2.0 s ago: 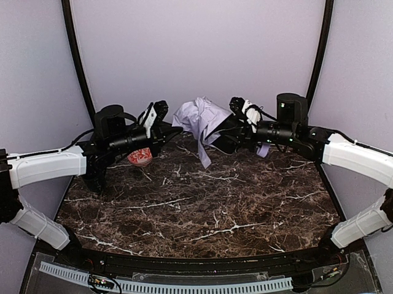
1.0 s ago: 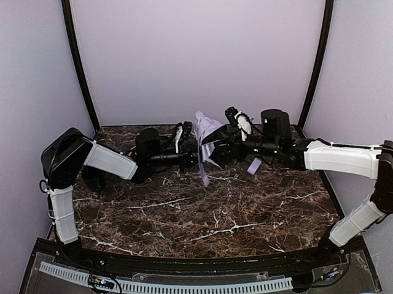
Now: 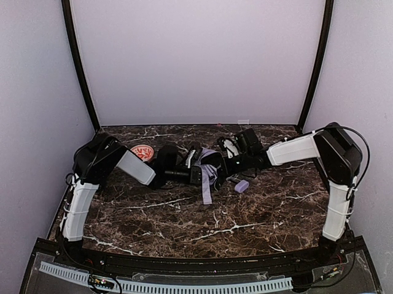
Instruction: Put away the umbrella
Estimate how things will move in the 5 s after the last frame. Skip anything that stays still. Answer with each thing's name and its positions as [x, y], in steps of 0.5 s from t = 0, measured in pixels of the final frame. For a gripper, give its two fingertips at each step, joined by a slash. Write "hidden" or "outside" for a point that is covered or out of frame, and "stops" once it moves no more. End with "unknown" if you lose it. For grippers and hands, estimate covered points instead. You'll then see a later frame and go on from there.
lavender folding umbrella: [215, 169] [216, 161] [222, 138] [229, 116] [232, 114] [234, 114] [237, 118] [238, 121] [242, 125] [232, 148] [217, 175]
robot's left gripper: [213, 178]/[213, 178] [210, 179]/[211, 179] [195, 154]/[200, 168] [189, 155]/[197, 172] [202, 130]/[219, 143] [209, 131]/[217, 135] [213, 143]/[213, 143] [206, 171]/[205, 171] [189, 157]/[189, 158] [196, 168]/[196, 168] [218, 173]/[218, 173]
robot's right gripper: [214, 170]/[217, 169] [217, 163]/[220, 162] [230, 136]/[232, 132] [239, 114]/[242, 110] [243, 112]/[247, 109] [241, 112]/[245, 109] [250, 113]/[254, 111] [249, 116]/[249, 111] [255, 126]/[256, 120] [254, 138]/[253, 131] [221, 177]/[218, 170]

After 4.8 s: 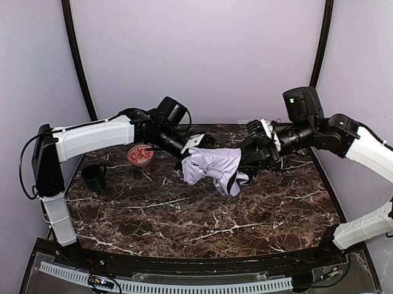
lavender folding umbrella: [221, 167] [210, 192] [202, 204] [199, 212] [201, 220] [206, 219] [209, 213] [202, 206] [196, 202] stops
robot's left gripper: [214, 169]/[214, 169] [211, 165]/[211, 166] [197, 180]/[197, 181] [193, 199]/[193, 199] [197, 210]/[196, 210] [197, 229]/[197, 229] [194, 222]/[194, 223] [187, 191]/[187, 193] [159, 148]/[171, 168] [190, 184]/[203, 200] [185, 194]/[199, 208]
robot's right gripper: [231, 166]/[228, 158] [213, 195]/[211, 188] [203, 203]/[202, 198] [199, 210]/[200, 207] [201, 218]/[203, 215] [211, 208]/[215, 202] [212, 201]/[217, 194] [210, 204]/[214, 197] [206, 199]/[210, 194] [206, 198]/[211, 193] [205, 196]/[210, 191]

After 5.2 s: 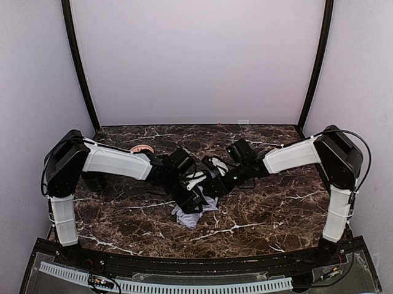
lavender folding umbrella: [196, 202] [199, 206] [199, 231] [200, 231] [198, 224] [198, 221] [199, 219] [202, 212] [210, 170] [208, 136] [208, 128]
robot's left gripper: [191, 199]/[201, 213] [198, 203]/[201, 210] [203, 226]/[199, 235] [204, 223]/[200, 231] [201, 215]/[198, 223] [202, 214]/[200, 222] [202, 213]/[200, 221] [198, 196]/[196, 222] [185, 173]/[188, 192] [190, 163]/[194, 181] [158, 115]/[173, 137]
robot's right gripper: [204, 193]/[210, 189] [221, 168]/[229, 164] [251, 133]/[269, 124] [221, 167]/[232, 163] [221, 211]/[228, 202] [214, 226]/[219, 206] [203, 220]/[206, 210] [209, 212]/[210, 209] [221, 171]/[222, 168] [221, 135]/[223, 131] [223, 127]/[224, 124]

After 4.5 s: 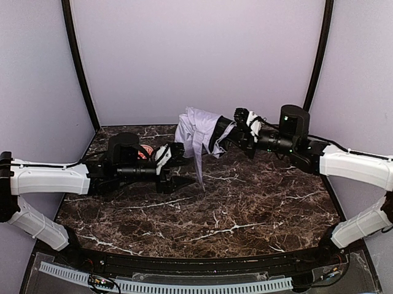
lavender folding umbrella: [208, 134] [208, 127] [209, 121] [209, 123] [213, 123] [216, 167] [217, 167] [218, 167] [217, 165] [216, 159] [212, 145]
robot's left gripper: [190, 162]/[194, 180] [158, 113]/[173, 134] [185, 139]/[186, 139] [206, 142]/[206, 142] [220, 135]/[220, 135] [212, 174]/[212, 174] [213, 173]/[213, 173] [212, 174]/[212, 174] [202, 178]/[208, 177] [185, 174]/[192, 176] [197, 147]/[201, 159]
robot's right gripper: [221, 134]/[223, 130] [223, 127]/[224, 123] [224, 122]/[225, 119] [216, 122]/[218, 120] [217, 126]/[219, 125] [218, 168]/[220, 167] [215, 169]/[223, 165] [216, 172]/[224, 166] [220, 174]/[224, 171] [228, 167]/[229, 166] [227, 140]/[228, 138]

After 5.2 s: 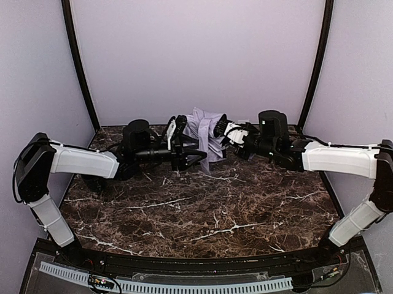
lavender folding umbrella: [210, 137] [210, 134] [214, 137] [216, 137] [213, 132] [212, 147] [216, 164] [219, 180] [216, 190] [213, 188] [222, 185]
robot's left gripper: [201, 143]/[205, 155] [206, 148]/[206, 148] [192, 154]/[192, 154] [187, 160]/[187, 160] [195, 160]/[195, 160] [204, 152]/[204, 153] [208, 169]/[208, 169] [214, 189]/[214, 189] [209, 197]/[208, 203] [195, 199]/[191, 215] [190, 199]/[187, 214]
robot's right gripper: [223, 137]/[224, 135] [223, 134]/[224, 132] [234, 125]/[235, 123] [233, 128]/[233, 126] [228, 129]/[228, 127] [226, 150]/[225, 149] [231, 176]/[231, 175] [236, 186]/[236, 185] [231, 196]/[231, 195] [222, 190]/[222, 188] [224, 179]/[224, 178]

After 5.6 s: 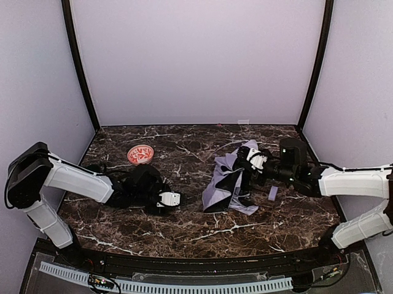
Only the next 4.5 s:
lavender folding umbrella: [232, 182] [220, 181] [224, 179] [226, 179] [225, 180] [221, 185] [221, 192] [224, 192] [226, 193] [227, 196]
robot's left gripper: [171, 192]/[171, 208] [178, 181]/[178, 199] [176, 160]/[180, 171] [192, 179]/[196, 190] [207, 187]/[209, 197] [205, 190]/[209, 202] [193, 162]/[196, 177] [202, 160]/[210, 173] [210, 175]/[212, 186] [209, 178]/[209, 186]
robot's right gripper: [238, 163]/[238, 163] [226, 187]/[231, 171] [245, 127]/[258, 123] [246, 159]/[257, 161] [223, 153]/[223, 153] [220, 192]/[220, 192] [223, 203]/[225, 202] [220, 204]/[227, 198] [219, 163]/[223, 154] [221, 175]/[227, 168]

